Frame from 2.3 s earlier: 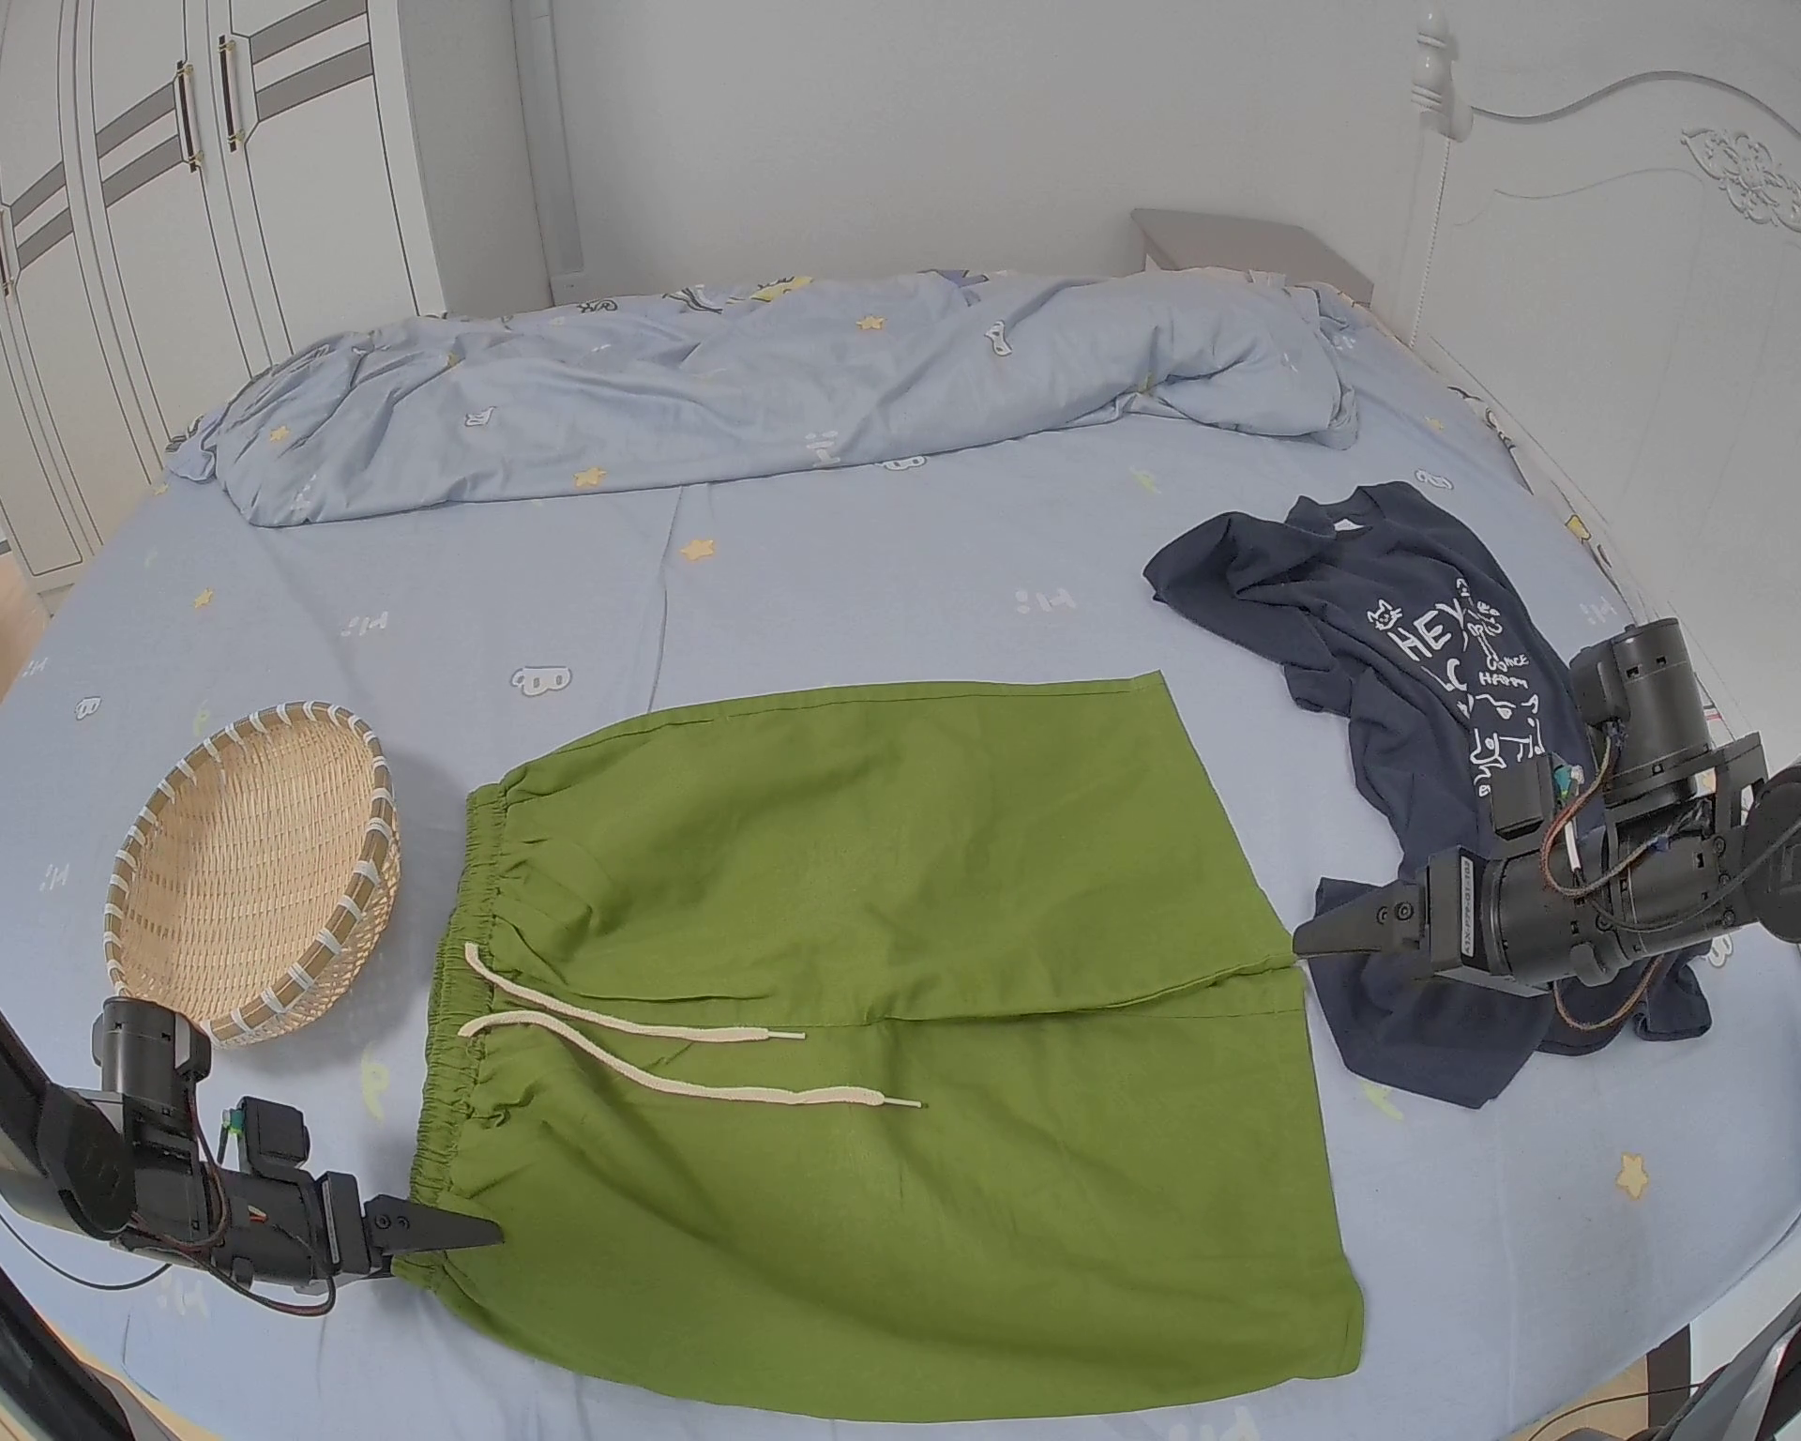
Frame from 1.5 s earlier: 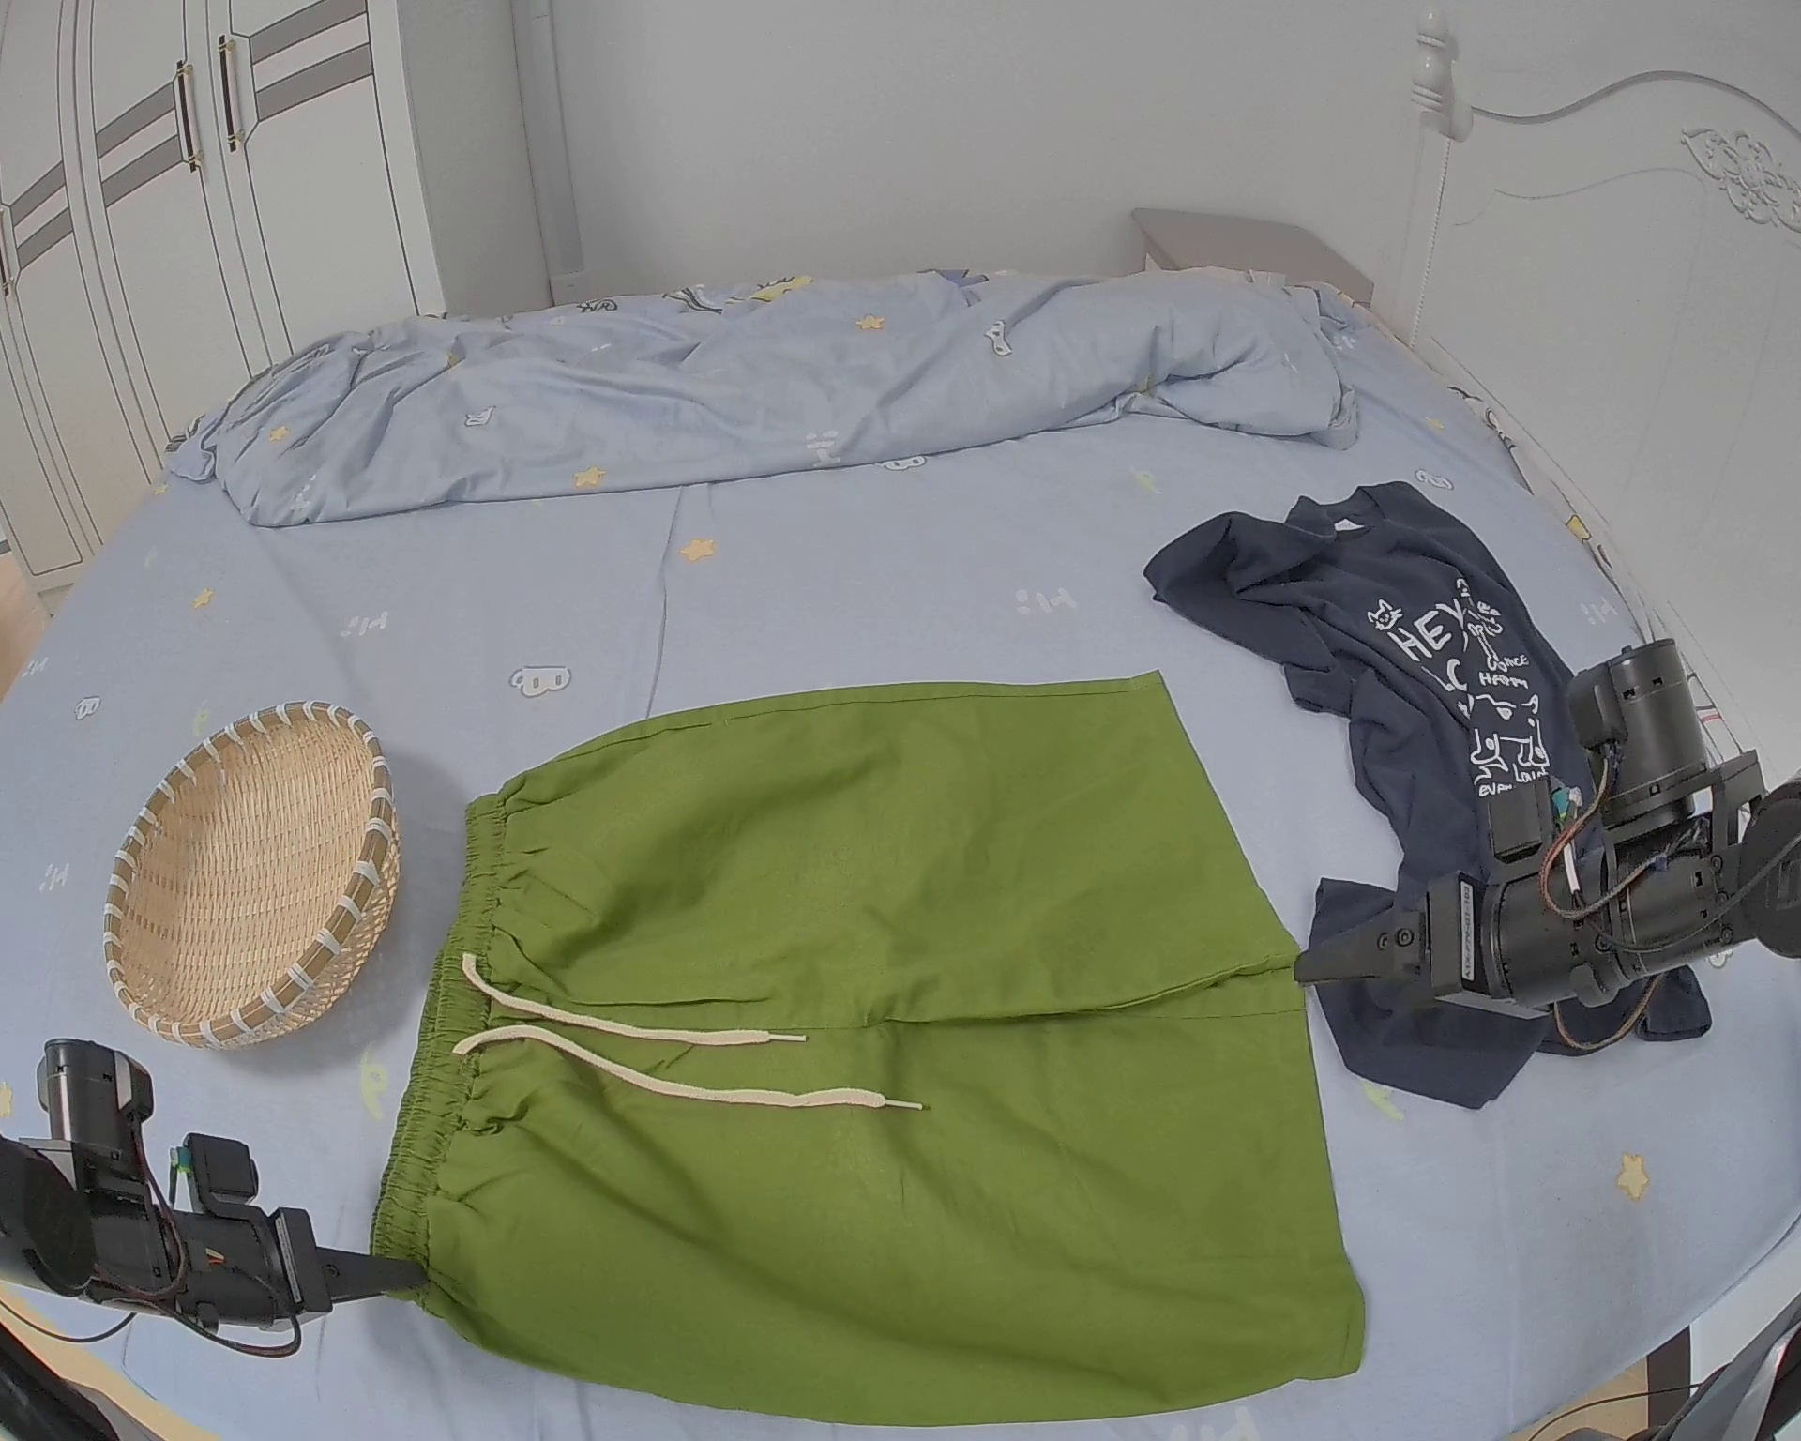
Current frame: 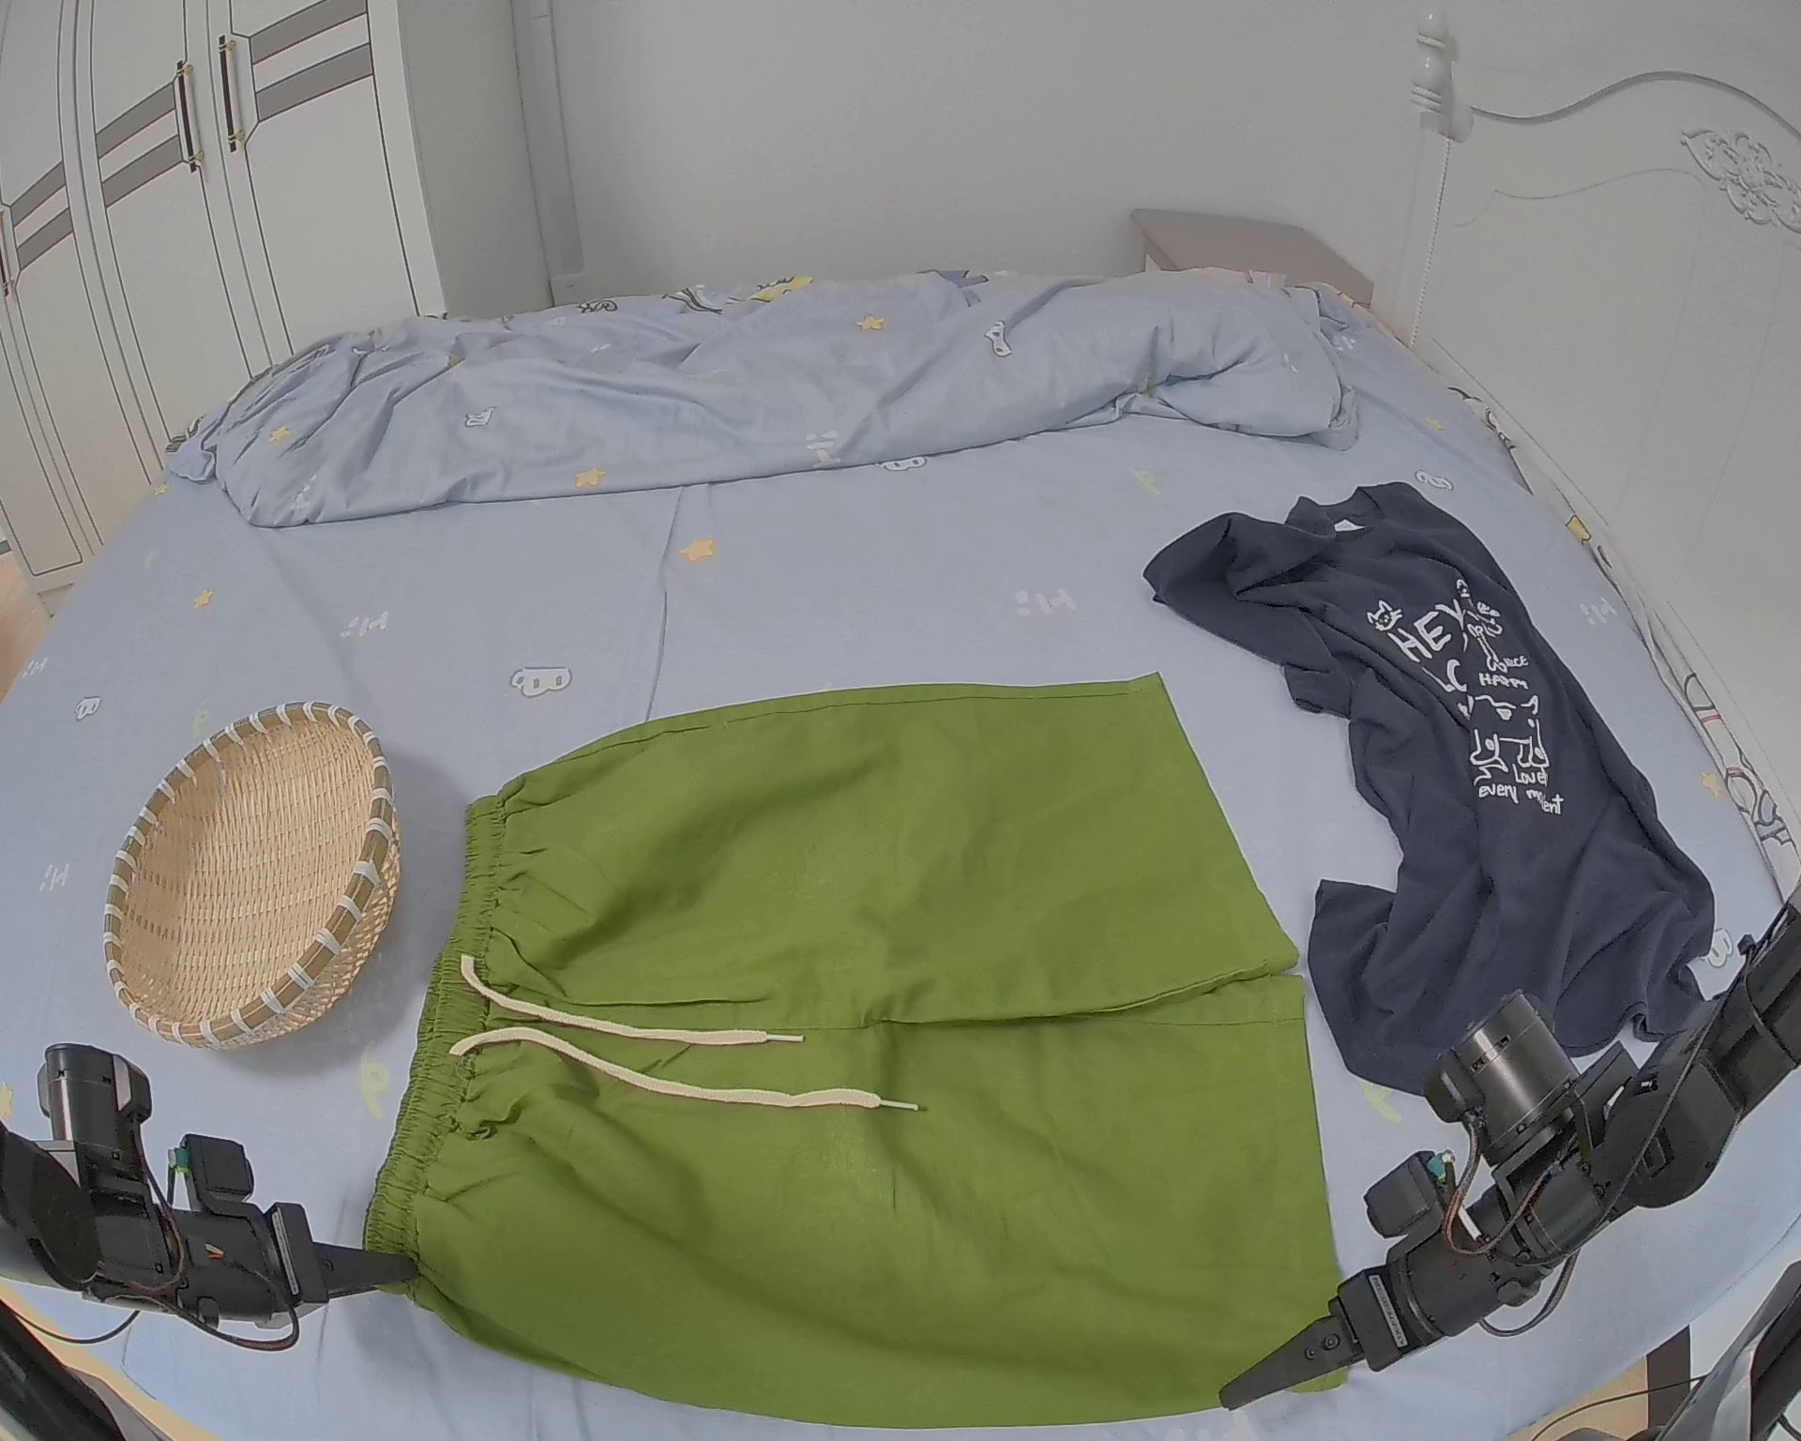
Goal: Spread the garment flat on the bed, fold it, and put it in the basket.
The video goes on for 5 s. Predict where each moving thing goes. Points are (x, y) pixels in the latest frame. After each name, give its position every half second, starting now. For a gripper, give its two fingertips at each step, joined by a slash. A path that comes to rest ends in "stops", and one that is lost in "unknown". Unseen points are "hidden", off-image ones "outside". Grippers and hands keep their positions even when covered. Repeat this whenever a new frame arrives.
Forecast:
green drawstring shorts: (875, 1061) (873, 1063) (875, 1069) (871, 1063) (860, 994) (864, 889) (883, 850) (853, 865) (867, 874) (889, 871) (889, 840)
robot's left gripper: (404, 1267)/(411, 1264) (406, 1268)/(412, 1266) (404, 1269)/(411, 1266) (387, 1263)/(393, 1261) (349, 1152)/(354, 1145) (321, 923)/(329, 915) (380, 833)/(388, 825) (410, 846)/(418, 839) (428, 856)/(436, 849) (410, 836)/(419, 829) (413, 820)/(422, 813)
robot's right gripper: (1226, 1398)/(1320, 1368) (1229, 1391)/(1318, 1364) (1292, 1401)/(1300, 1399) (1306, 1424)/(1314, 1420) (1318, 1218)/(1327, 1214) (1288, 790)/(1298, 791) (1204, 636)/(1215, 639) (1132, 731)/(1145, 732) (1196, 986)/(1209, 979) (1218, 728)/(1229, 728) (1180, 623)/(1190, 624)

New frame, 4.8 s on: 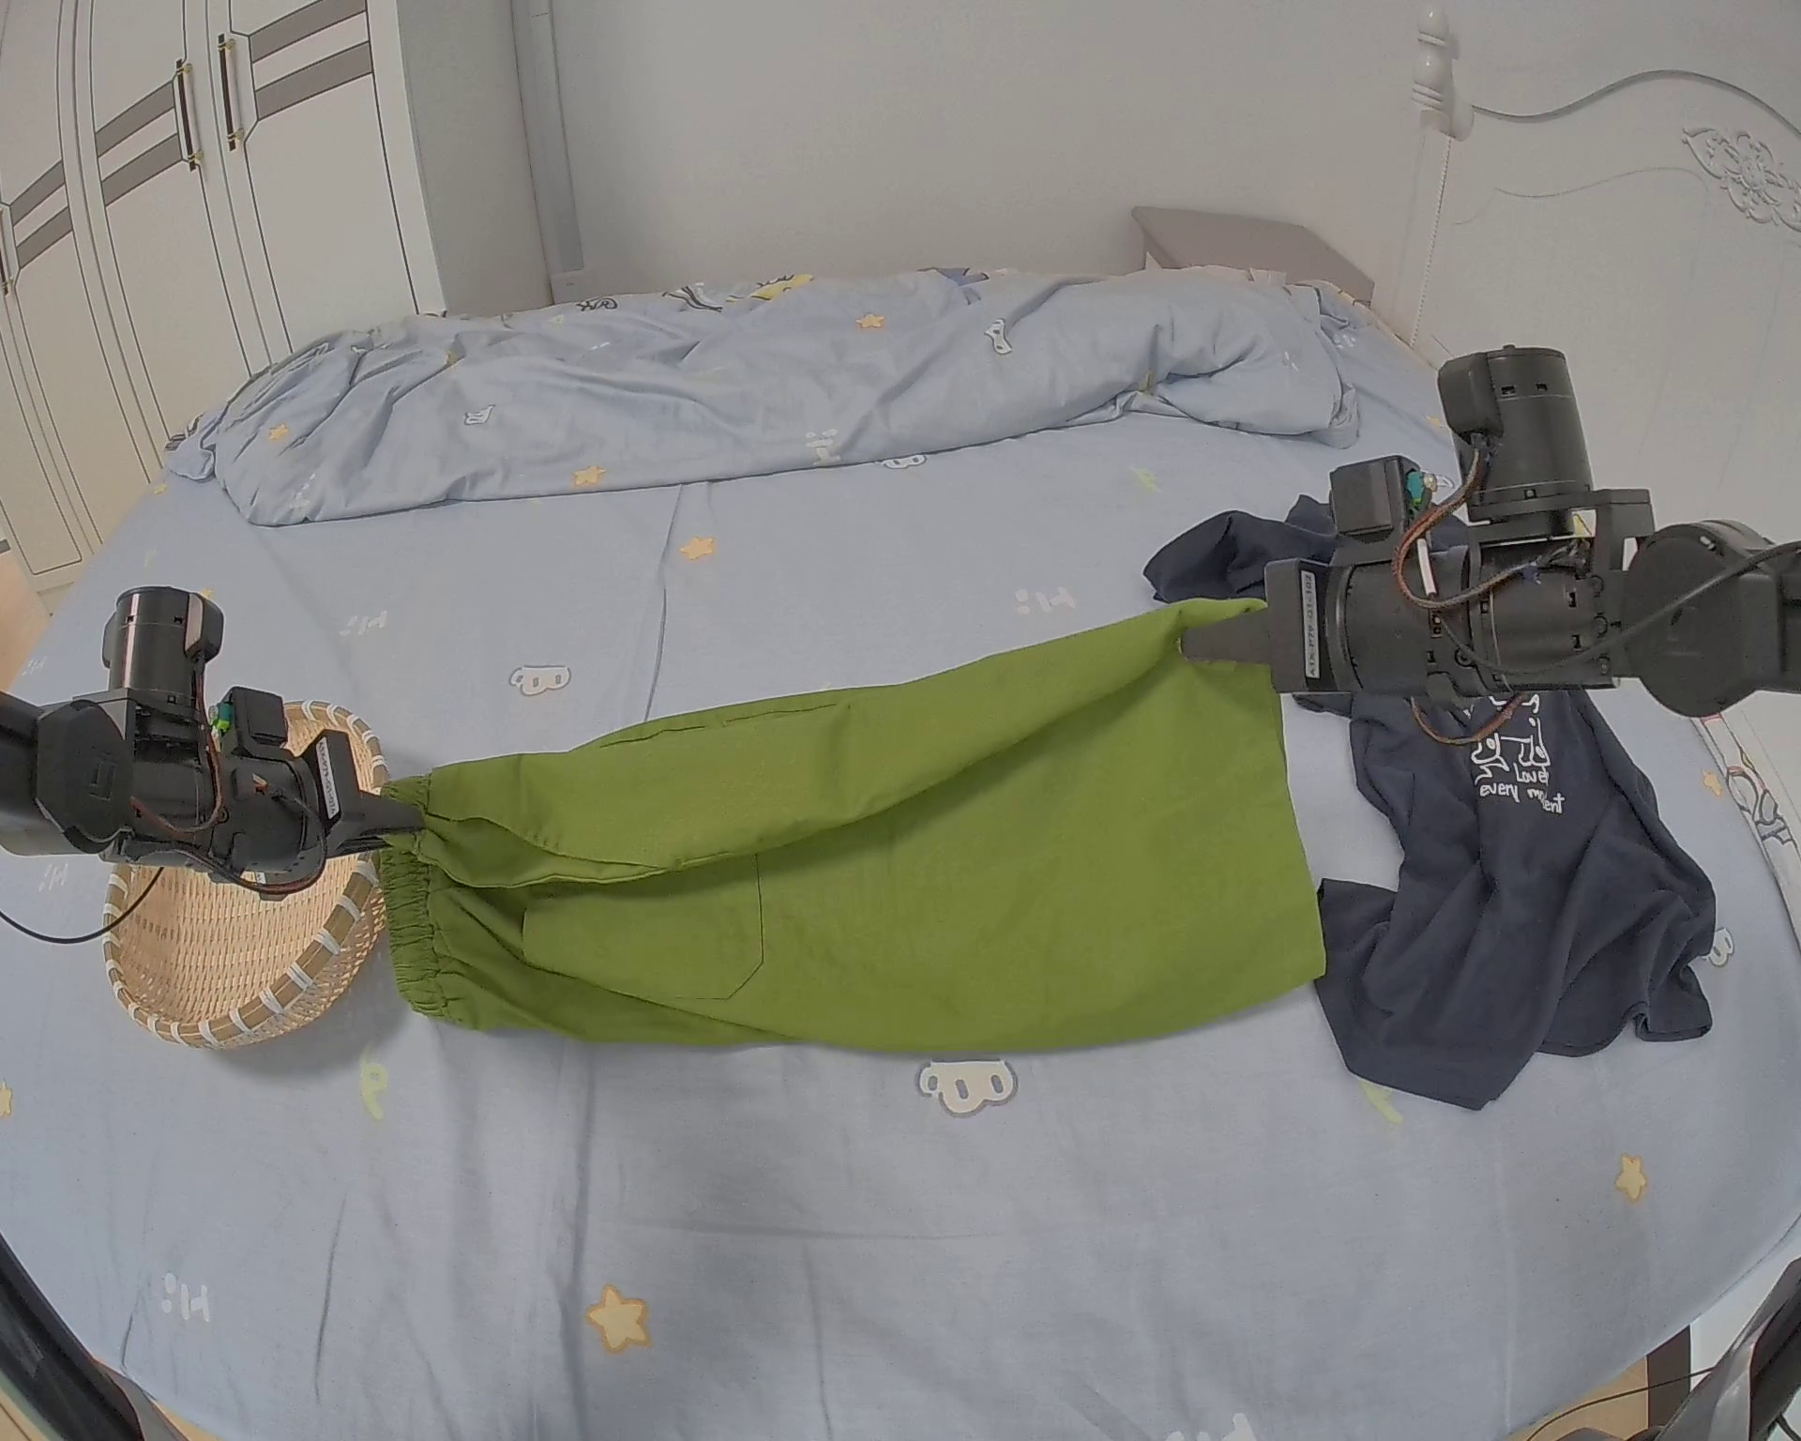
robot's left gripper: (408, 825)/(417, 818) (414, 801)/(423, 794) (421, 770)/(430, 763) (430, 773)/(438, 767) (435, 781)/(443, 775) (440, 762)/(449, 756) (452, 768)/(460, 762) (439, 795)/(504, 751) (474, 788)/(560, 729) (494, 697)/(565, 614) (496, 692)/(568, 609)
robot's right gripper: (1188, 647)/(1198, 648) (1192, 594)/(1202, 595) (1193, 641)/(1202, 641) (1194, 645)/(1203, 646) (1190, 666)/(1199, 666) (1186, 662)/(1195, 663) (1179, 675)/(1188, 676) (1149, 686)/(1206, 686) (1123, 695)/(1223, 695) (1118, 697)/(1221, 696) (1138, 690)/(1241, 703)

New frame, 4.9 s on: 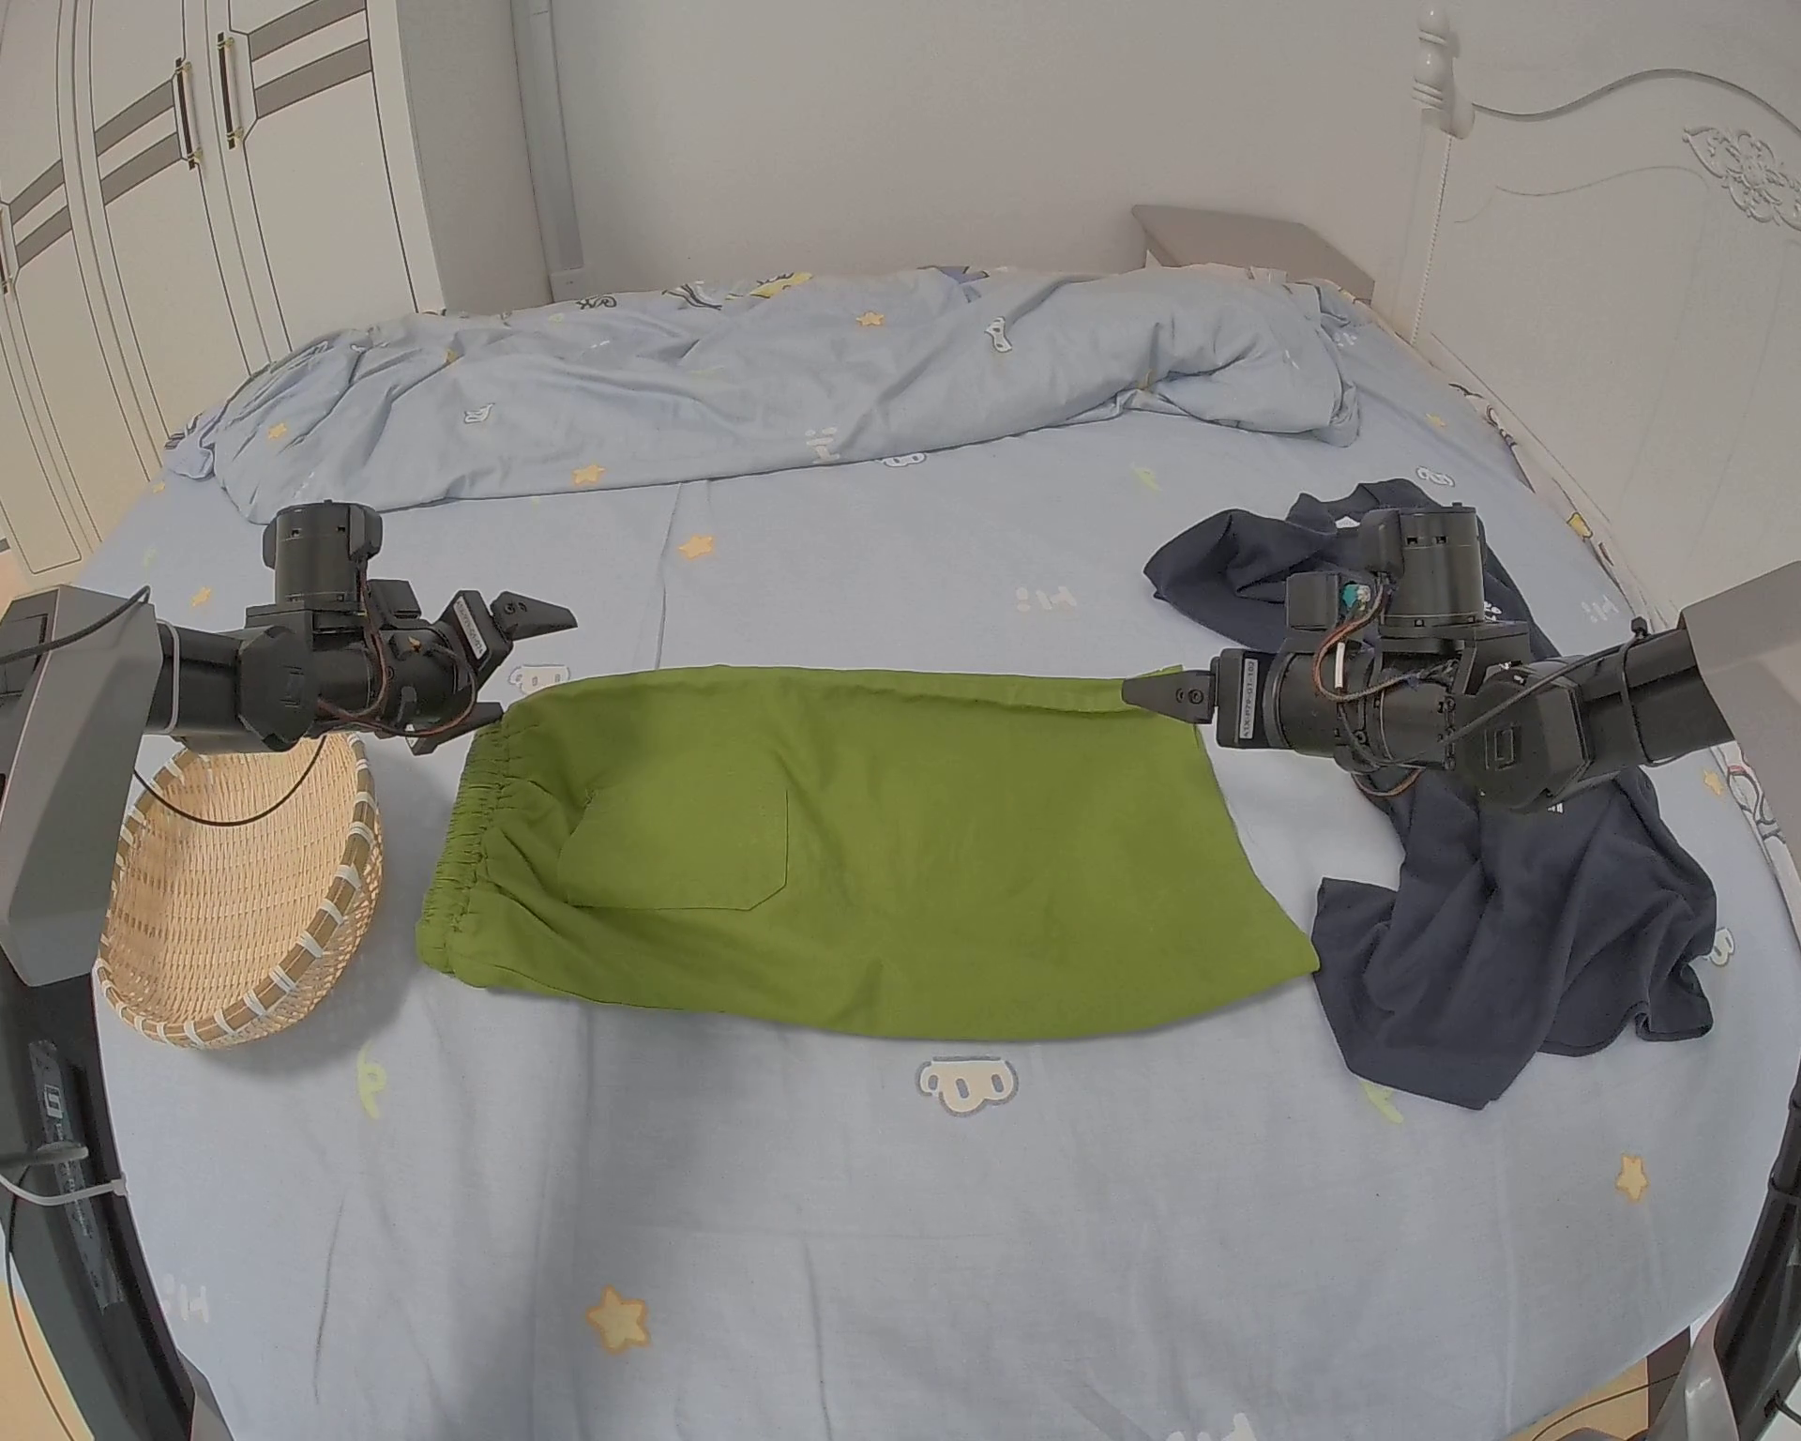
green drawstring shorts: (861, 850) (861, 850) (861, 850) (861, 850) (861, 850) (863, 852) (855, 840) (843, 825) stops
robot's left gripper: (501, 702)/(572, 620) (469, 762)/(548, 673) (449, 837)/(530, 766) (455, 859)/(538, 793) (465, 876)/(545, 809) (495, 884)/(547, 828) (505, 830)/(515, 818) (483, 779)/(494, 768) stops
robot's right gripper: (1128, 691)/(1231, 697) (1199, 686)/(1292, 723) (1207, 679)/(1299, 721) (1197, 681)/(1290, 723) (1188, 691)/(1282, 731) (1191, 694)/(1284, 735) (1200, 714)/(1294, 756) (1216, 763)/(1302, 811) (1161, 831)/(1247, 875) (1122, 857)/(1206, 905) (1154, 876)/(1192, 898)

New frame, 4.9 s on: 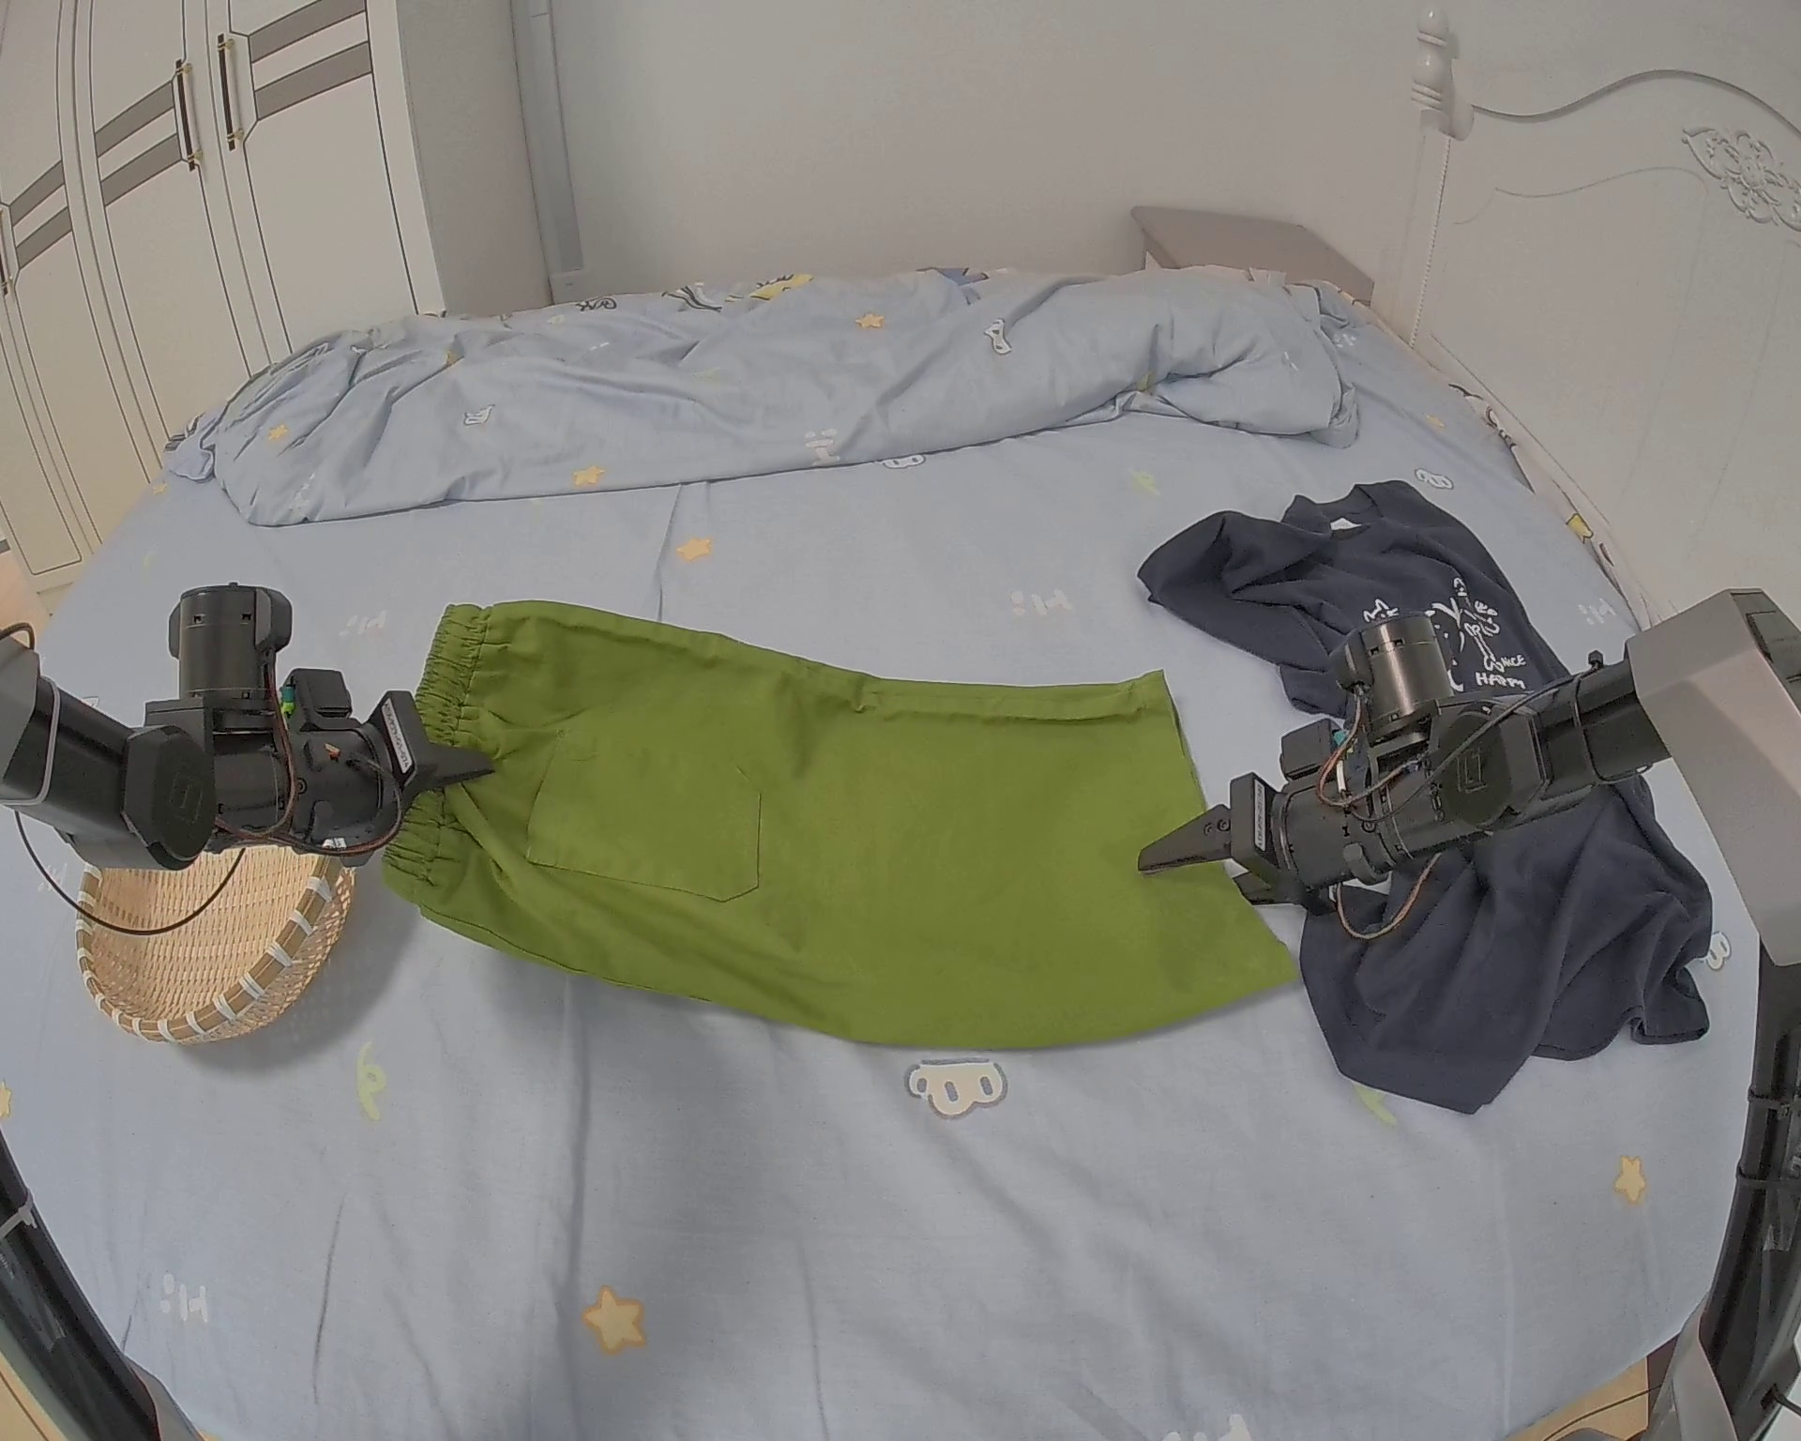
green drawstring shorts: (833, 830) (839, 843) (846, 882) (834, 1041) (814, 1157) (800, 1179) (774, 1184) (753, 1174) (738, 1164) (785, 1163) (866, 1175)
robot's left gripper: (475, 775)/(486, 763) (474, 773)/(484, 761) (455, 837)/(467, 826) (413, 995)/(427, 987) (353, 1078)/(366, 1072) (332, 1100)/(344, 1095) (333, 1096)/(346, 1091) (263, 1046)/(276, 1043) (293, 1022)/(307, 1017) (481, 985)/(505, 981) (782, 1059)/(815, 1059)
robot's right gripper: (1138, 869)/(1197, 903) (1181, 878)/(1190, 882) (1213, 849)/(1221, 854) (1229, 1099)/(1239, 1101) (1236, 1216)/(1247, 1215) (1235, 1242)/(1246, 1241) (1176, 1251)/(1287, 1233) (1252, 964)/(1350, 979) (1266, 915)/(1360, 932) (1264, 902)/(1359, 921) (1269, 898)/(1364, 920)

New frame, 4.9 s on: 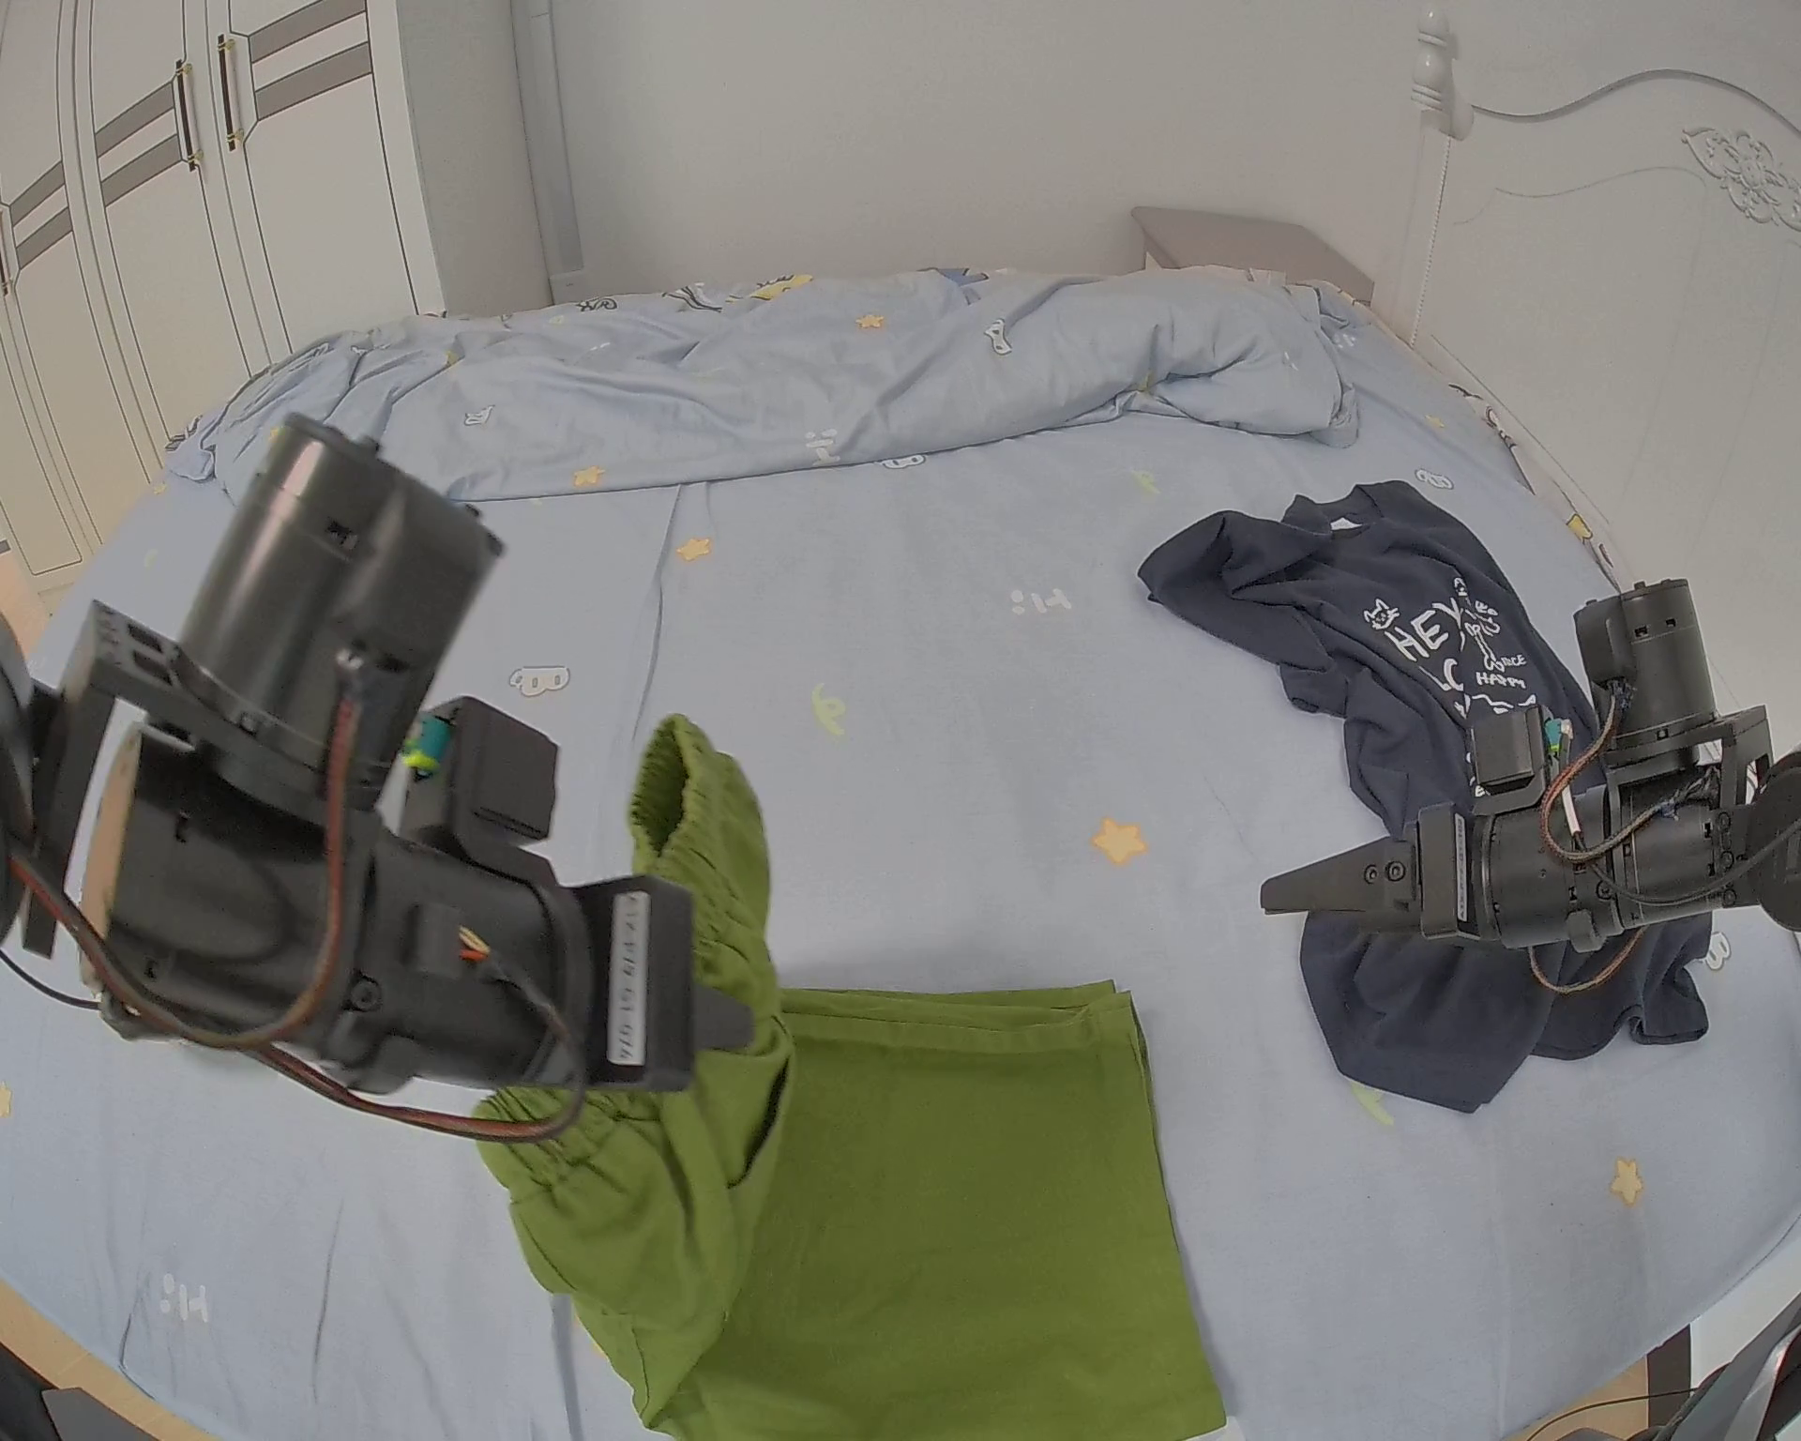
green drawstring shorts: (850, 1168) (911, 1194) (929, 1208) (943, 1219) (943, 1219) (943, 1219) (945, 1219) (948, 1219) (888, 1192) (734, 1125) (734, 1136)
robot's left gripper: (717, 1024)/(750, 1023) (932, 1114)/(967, 1115) (1003, 1150)/(1218, 1131) (891, 1074)/(1087, 1009) (651, 1052)/(754, 984) (684, 1173)/(777, 1149) (755, 1216)/(865, 1213) (797, 1240)/(905, 1245) (775, 1206)/(786, 1206) (616, 1104)/(625, 1101) (628, 1130)/(637, 1128)
robot's right gripper: (1268, 898)/(1362, 920) (1275, 900)/(1369, 923) (1275, 904)/(1370, 927) (1267, 920)/(1362, 942) (1274, 916)/(1368, 937) (1273, 967)/(1368, 982) (1274, 979)/(1369, 992) (1272, 980)/(1367, 992) (1267, 979)/(1363, 992) (1258, 989)/(1355, 997) (1254, 993)/(1352, 999)

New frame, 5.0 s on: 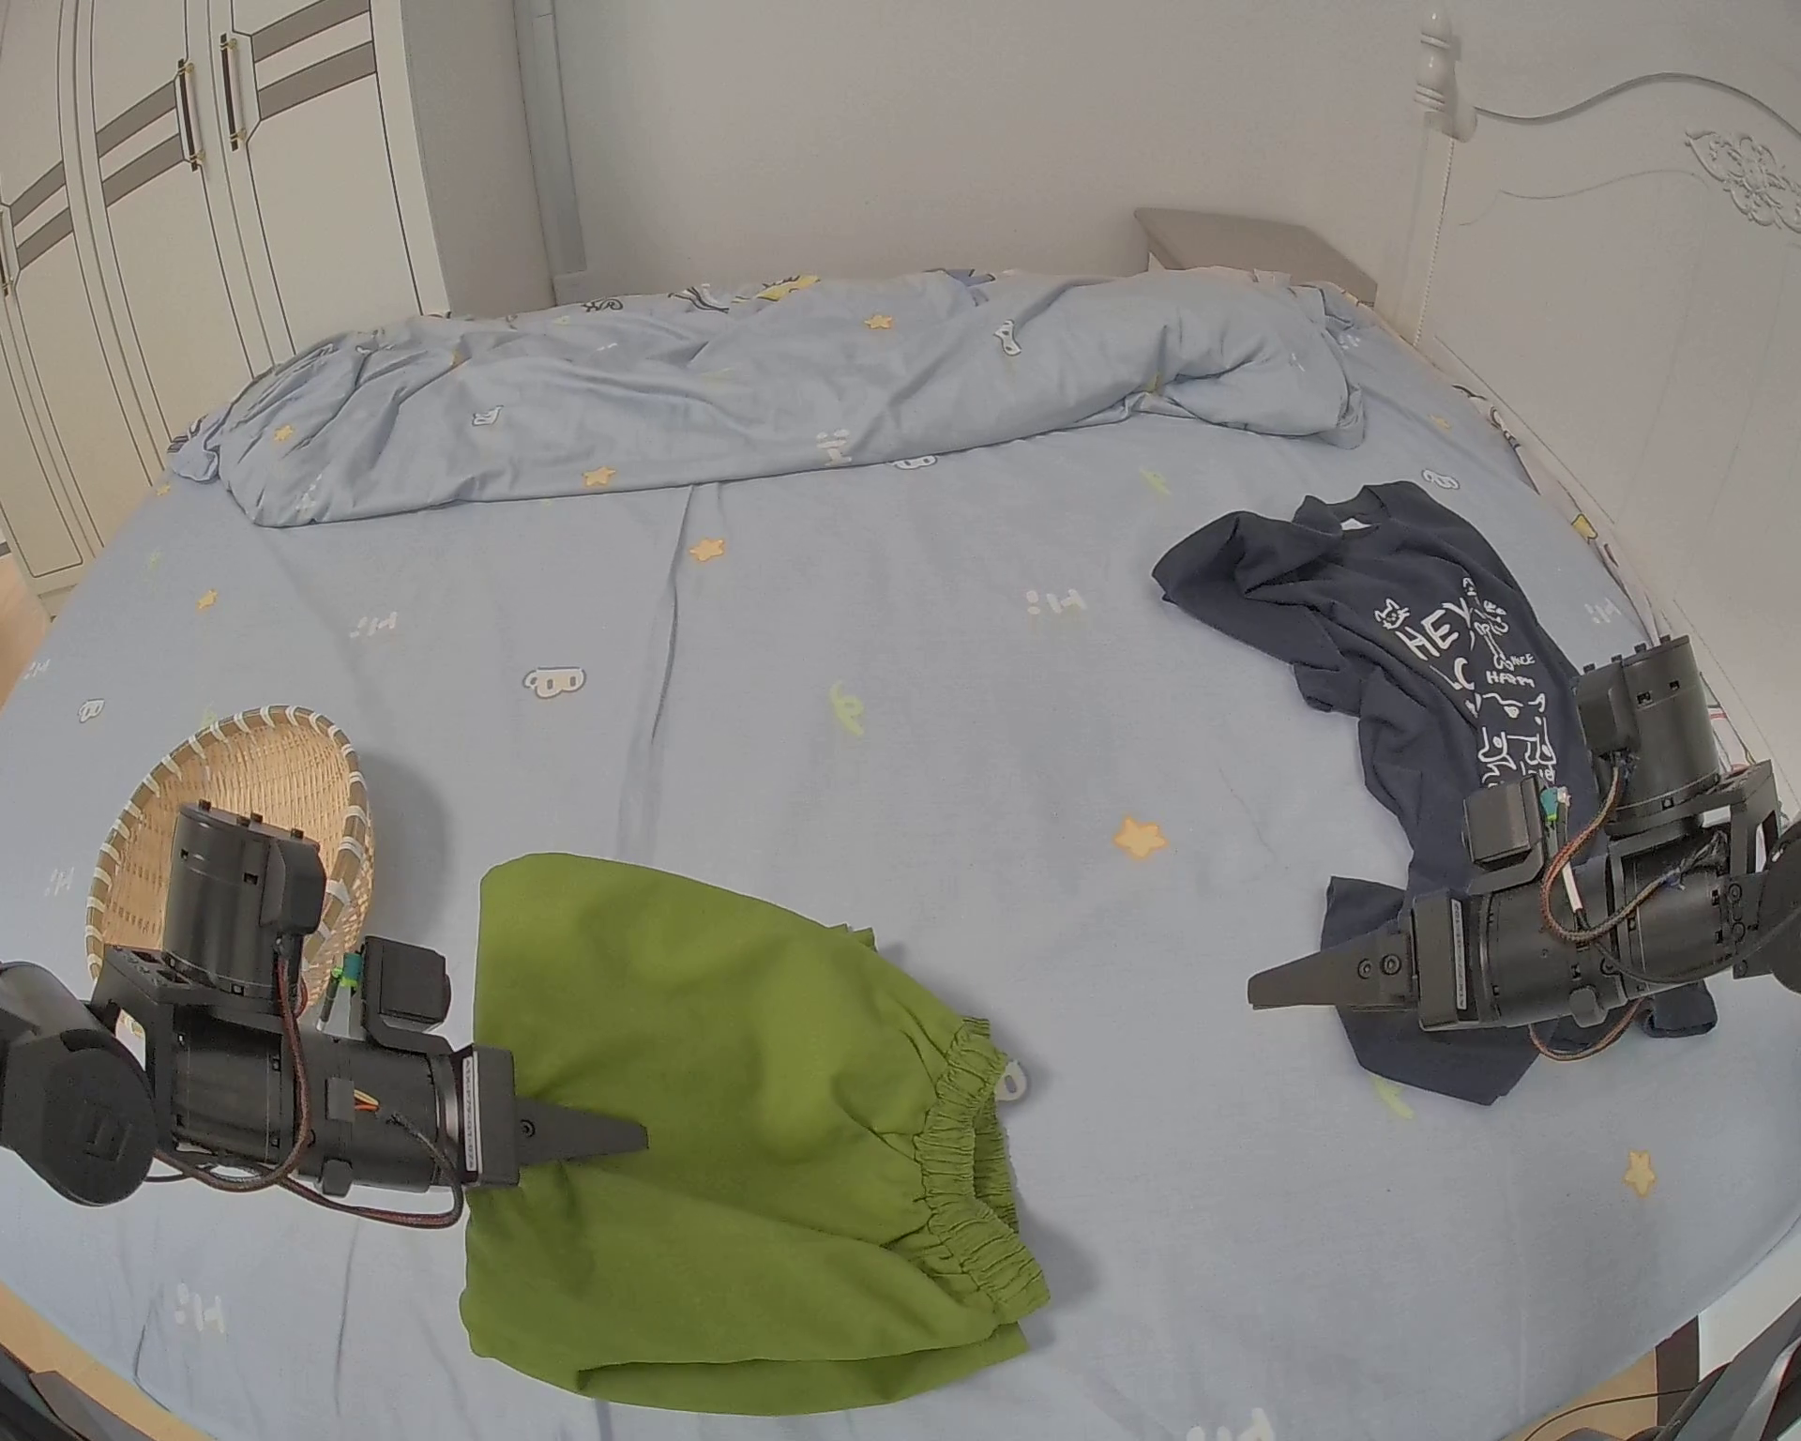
green drawstring shorts: (734, 1137) (765, 1167) (790, 1178) (784, 1109) (616, 889) (483, 762) (461, 847) (452, 893) (444, 909) stops
woven wicker basket: (228, 878) (317, 889) (416, 903) (459, 915) (459, 915) (459, 915) (468, 901) (465, 907) stops
robot's left gripper: (631, 1133)/(641, 1132) (660, 1166)/(670, 1165) (694, 1200)/(705, 1202) (740, 1074)/(756, 1078) (593, 850)/(609, 857) (400, 622)/(412, 623) (347, 740)/(357, 738) (374, 907)/(382, 904) (352, 905)/(441, 874) (279, 857)/(374, 823) (170, 915)/(272, 925)
robot's right gripper: (1254, 993)/(1352, 999) (1255, 994)/(1352, 999) (1255, 994)/(1352, 999) (1260, 987)/(1356, 994) (1269, 971)/(1364, 979) (1273, 967)/(1367, 975) (1280, 965)/(1372, 971) (1278, 970)/(1370, 973) (1276, 974)/(1369, 977) (1279, 969)/(1371, 971) (1378, 1033)/(1453, 960)

